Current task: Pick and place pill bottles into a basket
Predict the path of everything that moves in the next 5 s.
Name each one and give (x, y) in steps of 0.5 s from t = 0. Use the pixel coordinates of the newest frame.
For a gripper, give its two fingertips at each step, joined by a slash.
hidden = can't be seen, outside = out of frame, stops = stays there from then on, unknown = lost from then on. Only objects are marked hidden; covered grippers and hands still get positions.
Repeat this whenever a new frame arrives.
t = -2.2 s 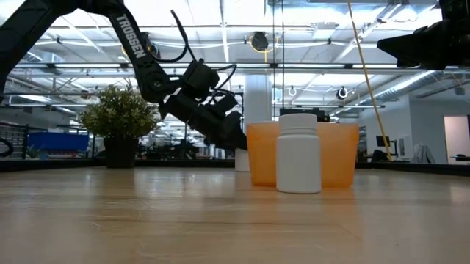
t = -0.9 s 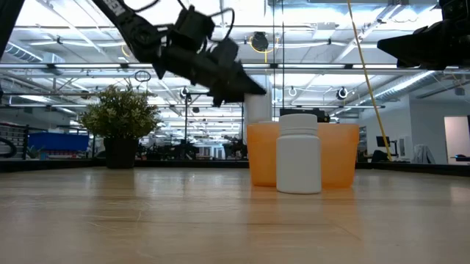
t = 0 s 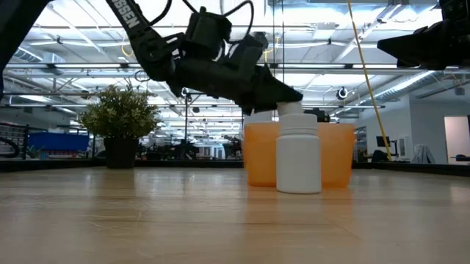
white pill bottle: (298, 154) (298, 154) (298, 154) (315, 153) (343, 152) (347, 153) stops
orange plastic basket: (299, 155) (292, 154) (293, 138) (297, 139) (304, 154) stops
robot's left gripper: (299, 105)/(302, 100) (297, 118)/(301, 115) (295, 142)/(301, 139) (300, 138)/(309, 133) (306, 128)/(313, 122) (244, 54)/(242, 48) (184, 43)/(183, 42) (168, 45)/(167, 44) (159, 60)/(159, 59) (155, 65)/(154, 64) (155, 71)/(154, 69)
robot's right gripper: (384, 52)/(384, 52) (384, 52)/(384, 52) (384, 53)/(384, 53) (384, 53)/(384, 53) (384, 53)/(384, 53) (384, 52)/(384, 52) (384, 53)/(384, 53) outside (385, 7)/(384, 9) (312, 26)/(312, 40) (311, 39)/(298, 55)

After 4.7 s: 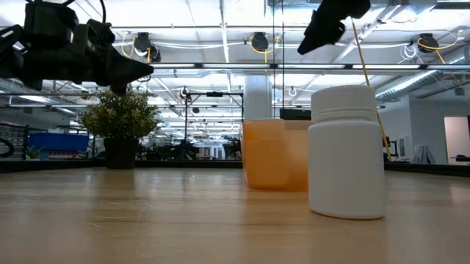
orange plastic basket: (304, 154) (304, 154) (304, 154) (304, 154) (304, 154) (304, 154) (307, 154) (323, 154) stops
robot's left gripper: (155, 69)/(155, 69) (155, 72)/(154, 69) (155, 80)/(154, 78) (154, 84)/(153, 82) (154, 87)/(153, 85) stops
robot's right gripper: (307, 34)/(301, 50) (321, 76)/(304, 86) (321, 136)/(297, 136) (304, 153)/(281, 150) (293, 161)/(272, 157) (287, 160)/(276, 158) (310, 179)/(291, 175) (312, 181)/(297, 177) (289, 126)/(280, 125) (276, 98)/(273, 102) (291, 103)/(288, 109)

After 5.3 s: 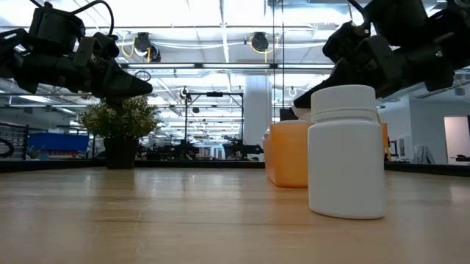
orange plastic basket: (326, 154) (326, 154) (326, 154) (329, 154) (330, 154) (330, 154) (330, 154) (334, 154) (340, 155) (341, 154) (333, 154)
robot's left gripper: (154, 89)/(153, 87) (154, 90)/(154, 88) (154, 90)/(154, 88) (154, 90)/(154, 88) (155, 90)/(154, 89) (153, 95)/(153, 94) (153, 96)/(153, 94) (153, 96)/(153, 94) (153, 96)/(153, 95) stops
robot's right gripper: (295, 101)/(292, 108) (299, 106)/(296, 113) (301, 107)/(296, 115) (307, 119)/(302, 125) (313, 93)/(307, 101) (329, 117)/(333, 132) (335, 129)/(340, 142) (347, 166)/(349, 175) (354, 163)/(353, 170) (331, 161)/(327, 174) (329, 173)/(326, 177)

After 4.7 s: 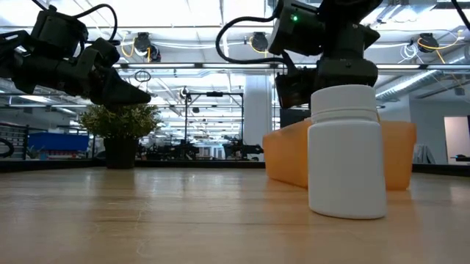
white pill bottle: hidden hidden hidden hidden (264, 78) (264, 79) (263, 79) (259, 76) (264, 49) (266, 41) (267, 37)
orange plastic basket: (339, 154) (329, 154) stops
robot's left gripper: (152, 99)/(152, 98) (152, 99)/(152, 98) (154, 94)/(153, 92) (172, 62)/(170, 54) (232, 76)/(235, 52) (262, 95)/(268, 70) (262, 90)/(266, 70) (259, 88)/(261, 70) (266, 63)/(265, 45) (270, 50)/(269, 33) (270, 53)/(269, 37)
robot's right gripper: (330, 168)/(326, 176) (323, 167)/(320, 171) (313, 128)/(310, 129) (293, 112)/(287, 105) (273, 89)/(269, 79) (269, 87)/(265, 76) (275, 90)/(270, 80) (284, 87)/(282, 70) (299, 43)/(298, 48) (291, 21)/(286, 52) (279, 14)/(273, 44)

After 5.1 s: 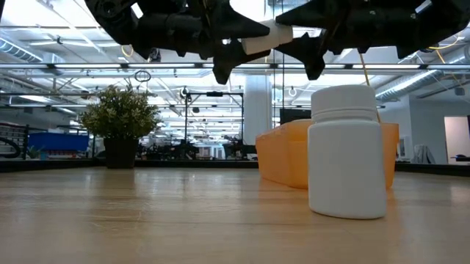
white pill bottle: (267, 36) (284, 42) (316, 67) hidden hidden hidden hidden hidden hidden hidden hidden
orange plastic basket: (328, 154) (328, 154) (328, 154) (328, 154) (331, 154) (339, 155) (339, 155) (339, 155) (337, 155) (335, 154) (331, 152)
robot's left gripper: (270, 52)/(269, 35) (264, 78)/(265, 47) (259, 91)/(260, 64) (254, 100)/(257, 76) (254, 100)/(257, 76) (253, 100)/(257, 76) (254, 100)/(257, 76) (253, 101)/(257, 79) stops
robot's right gripper: (278, 16)/(273, 39) (297, 27)/(293, 43) (327, 51)/(325, 64) (344, 92)/(341, 100) (350, 143)/(347, 145) (353, 136)/(347, 143) (315, 112)/(315, 121) (282, 121)/(293, 132) (284, 132)/(299, 145) (300, 149)/(314, 155) (300, 168)/(313, 171)

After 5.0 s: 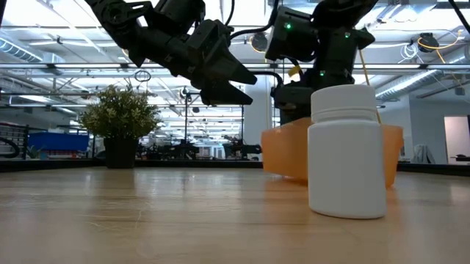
orange plastic basket: (332, 152) (322, 152) (316, 153) (315, 153) (315, 153) (317, 153) (315, 153) (311, 153) stops
robot's left gripper: (253, 101)/(256, 82) (252, 103)/(255, 84) (251, 104)/(255, 87) (249, 107)/(253, 90) (250, 106)/(253, 89) (249, 106)/(253, 90) (249, 107)/(253, 90) (248, 108)/(253, 92) (248, 108)/(253, 92) (247, 110)/(252, 95) (247, 111)/(251, 95)
robot's right gripper: (301, 169)/(314, 171) (288, 162)/(302, 167) (287, 162)/(297, 166) (277, 148)/(295, 158) (262, 143)/(284, 154) (268, 158)/(289, 166) (280, 167)/(292, 171) (278, 152)/(286, 155) (284, 144)/(285, 144) (268, 142)/(280, 150) (272, 165)/(284, 169)

